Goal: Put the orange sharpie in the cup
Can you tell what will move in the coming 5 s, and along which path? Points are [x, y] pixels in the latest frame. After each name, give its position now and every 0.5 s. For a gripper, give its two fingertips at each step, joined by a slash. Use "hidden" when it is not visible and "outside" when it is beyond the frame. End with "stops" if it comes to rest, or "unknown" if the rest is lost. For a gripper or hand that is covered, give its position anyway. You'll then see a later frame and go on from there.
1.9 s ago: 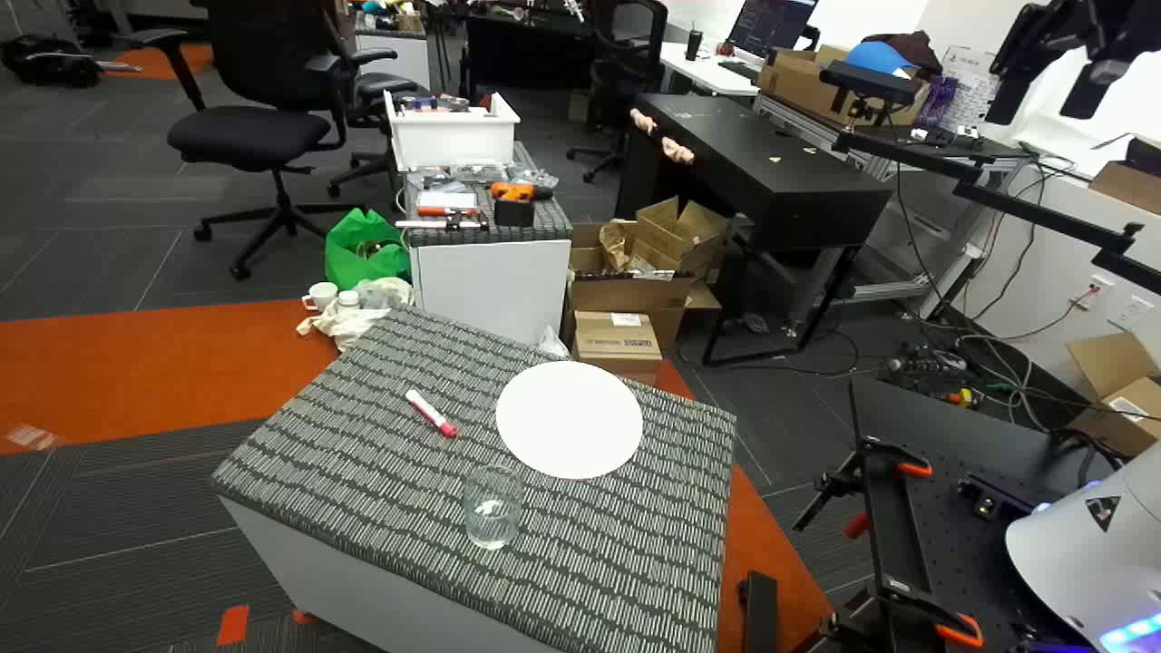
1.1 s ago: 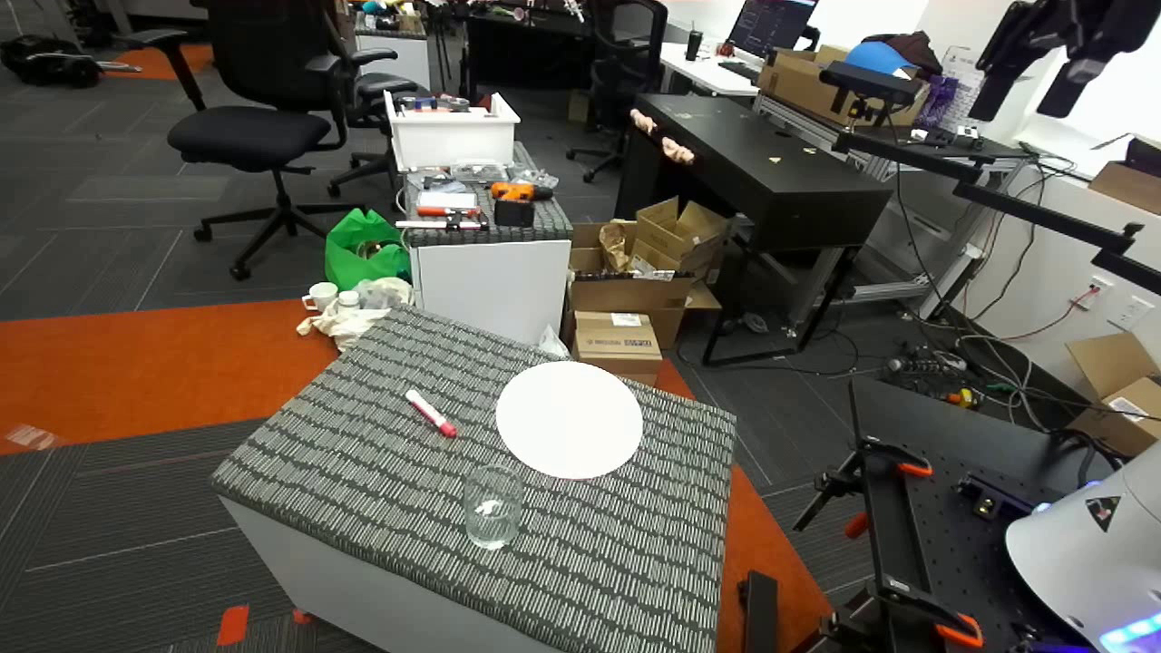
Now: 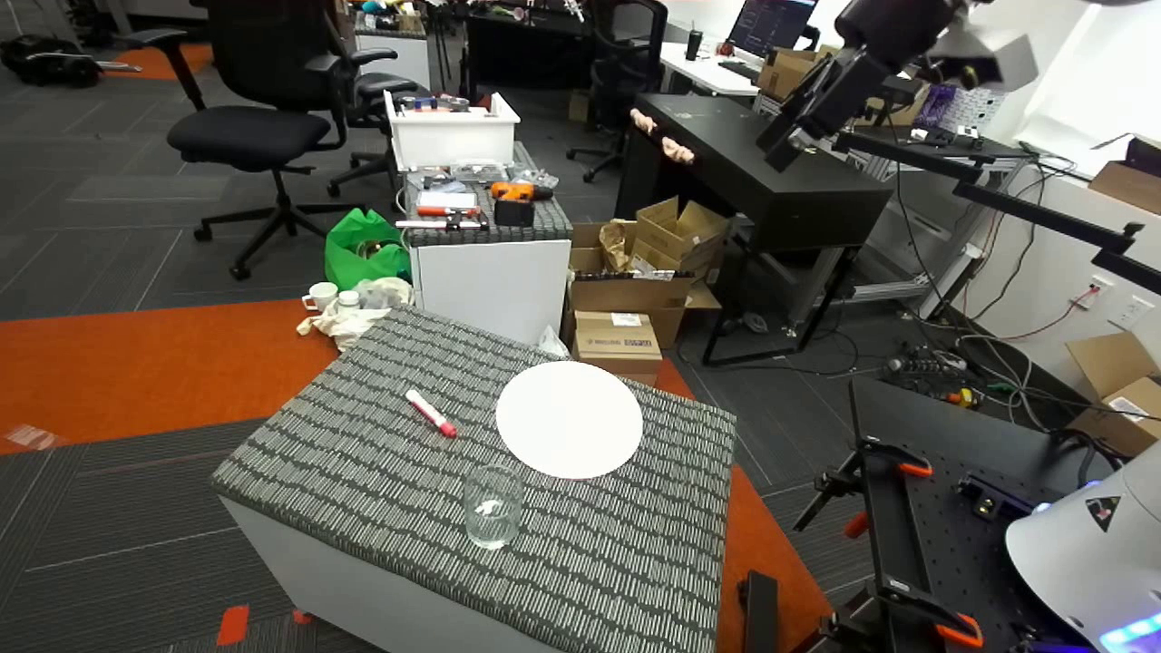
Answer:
gripper: [760, 147]/[770, 164] [689, 166]/[687, 199] [656, 213]/[652, 253] [610, 232]/[602, 275] [568, 247]/[556, 291] [559, 260]/[547, 302] [566, 258]/[553, 299] [559, 279]/[545, 320] [527, 303]/[506, 342] [491, 327]/[463, 364] [457, 344]/[421, 378]

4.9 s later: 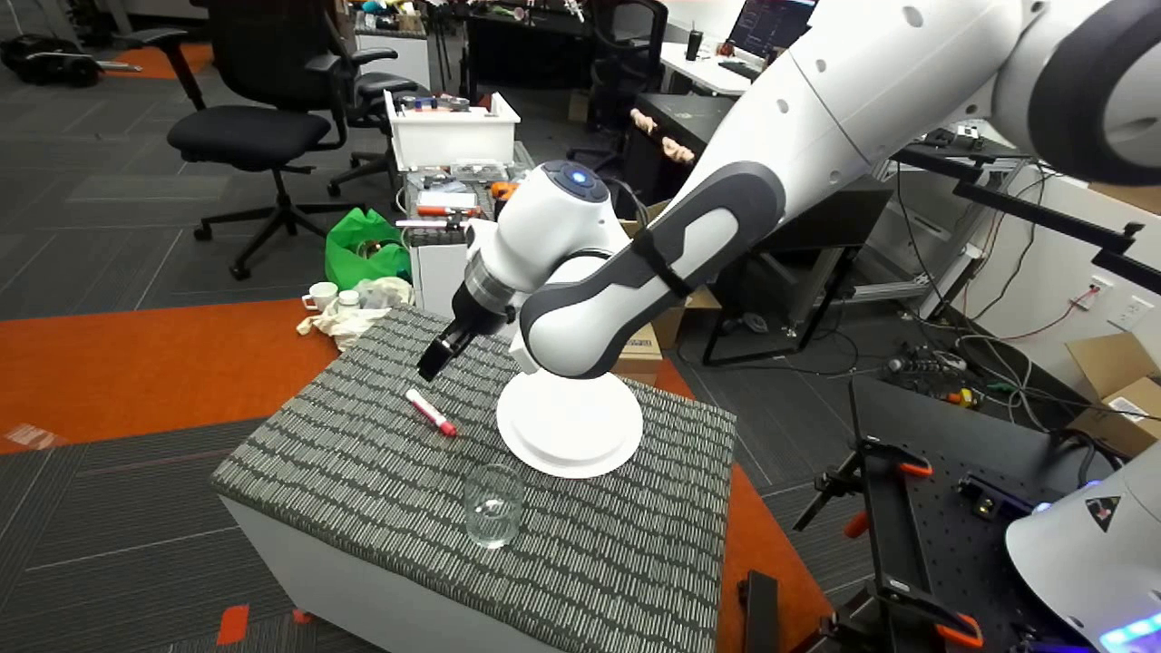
gripper: [463, 338]/[428, 372] [462, 360]/[427, 395] [463, 365]/[428, 401] [463, 367]/[429, 403] [466, 388]/[433, 425] [464, 392]/[427, 428] [467, 392]/[428, 426] [467, 390]/[428, 421] [466, 397]/[428, 425] [458, 408]/[434, 425] [451, 414]/[441, 421]

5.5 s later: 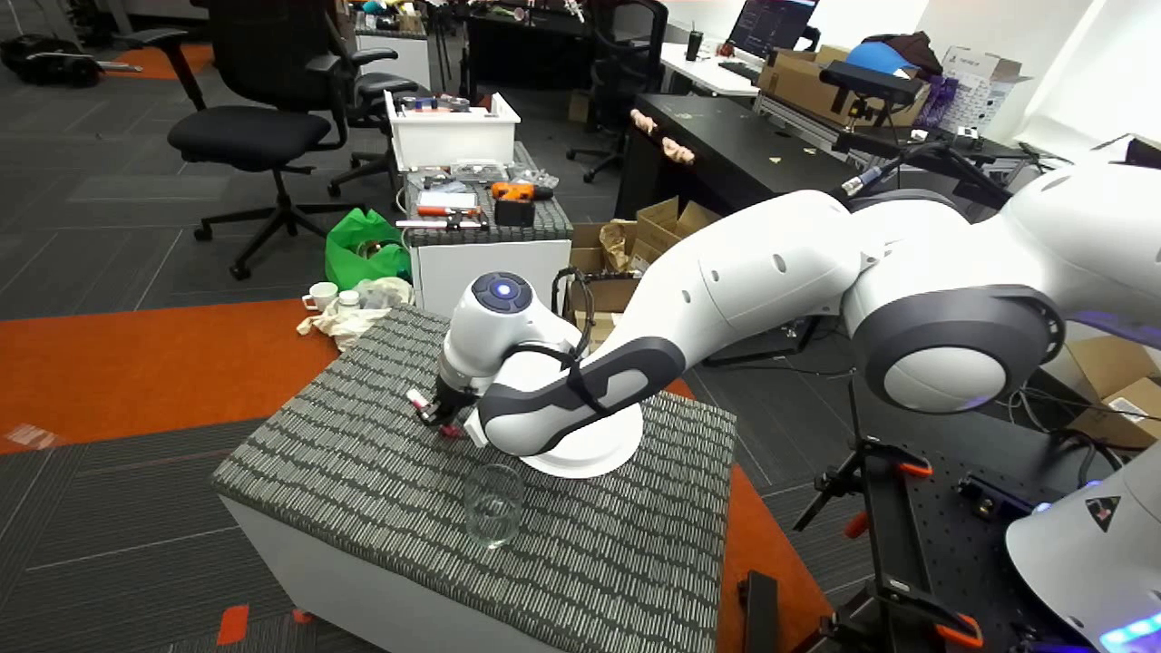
orange-capped sharpie marker: [430, 412] [430, 412] [430, 412] [431, 412] [433, 410] [436, 405] [440, 399] [444, 392] [464, 378] [485, 367] [489, 370]
gripper: [445, 418]/[444, 418] [455, 411]/[438, 424] [469, 405]/[432, 432] [467, 414]/[441, 434] [459, 423]/[451, 429] [459, 418]/[451, 424] [460, 400]/[452, 407] [467, 403]/[459, 410] [491, 389]/[484, 397] [513, 376]/[507, 384] [516, 377]/[509, 386]

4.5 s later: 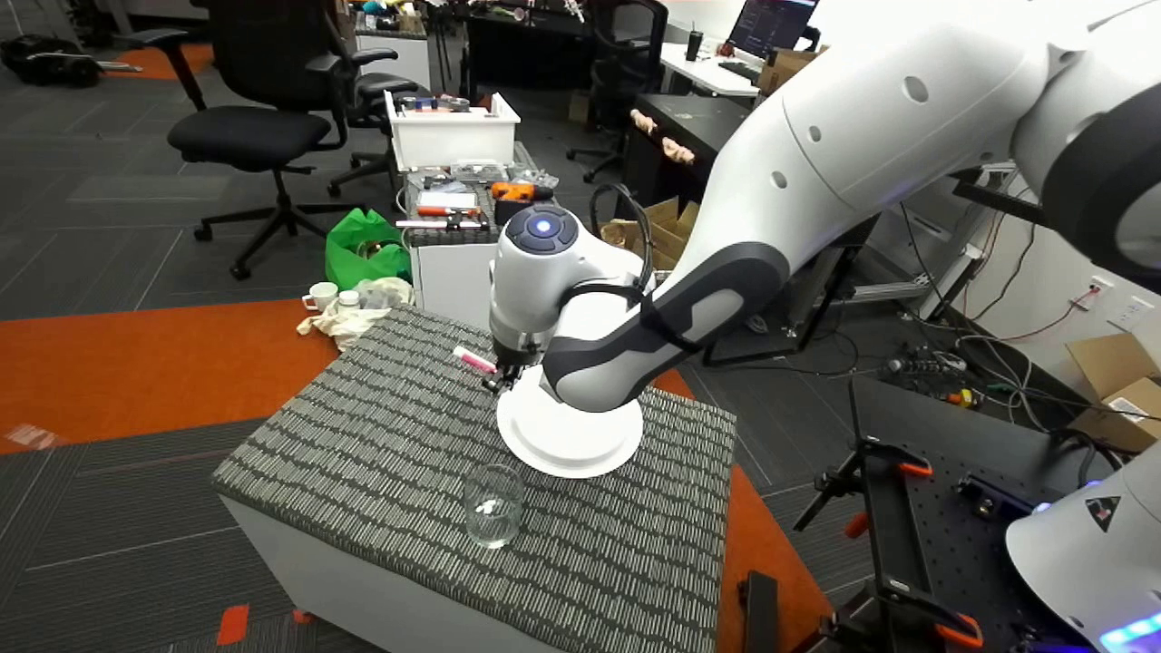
orange-capped sharpie marker: [486, 366] [489, 370] [507, 378] [548, 380] [568, 381] [558, 391] [534, 414] [523, 437] [515, 452] [503, 465] [486, 498]
gripper: [514, 375]/[507, 383] [516, 377]/[509, 386] [532, 385]/[527, 394] [577, 384]/[573, 394] [609, 366]/[608, 378] [589, 376]/[593, 388] [565, 387]/[571, 399] [544, 410]/[551, 420] [545, 422]/[552, 432] [530, 431]/[537, 441] [522, 428]/[539, 453]

